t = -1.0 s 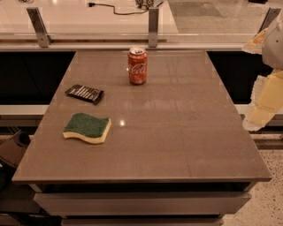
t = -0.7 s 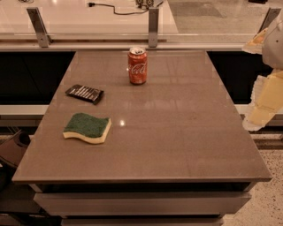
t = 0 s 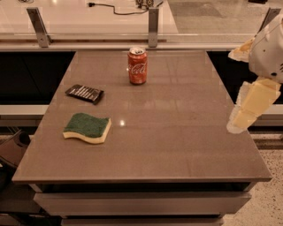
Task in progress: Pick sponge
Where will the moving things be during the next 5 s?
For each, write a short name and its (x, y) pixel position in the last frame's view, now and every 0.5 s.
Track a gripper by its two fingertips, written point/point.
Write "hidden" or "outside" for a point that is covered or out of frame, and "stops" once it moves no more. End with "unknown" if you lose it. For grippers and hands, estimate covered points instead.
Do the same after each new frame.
green and yellow sponge: (88, 128) (88, 128) (88, 128) (88, 128) (88, 128) (88, 128) (88, 128) (88, 128) (88, 128) (86, 128) (82, 130)
robot gripper: (229, 55)/(233, 129) (199, 68)/(198, 136) (171, 71)/(165, 136) (150, 75)/(140, 135) (134, 82)/(122, 140) (125, 86)/(112, 143) (119, 91)/(103, 149) (111, 97)/(95, 155) (105, 103)/(88, 159) (97, 111)/(83, 160) (92, 116)/(81, 154)

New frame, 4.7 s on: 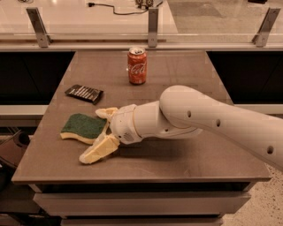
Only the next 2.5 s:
green and yellow sponge: (85, 128) (81, 130) (79, 131) (80, 129) (87, 116) (93, 100)
robot gripper: (96, 112)/(82, 160) (90, 118)/(81, 152) (88, 121)/(81, 148) (90, 119)/(83, 145) (96, 106)/(91, 132) (103, 90)/(97, 117)

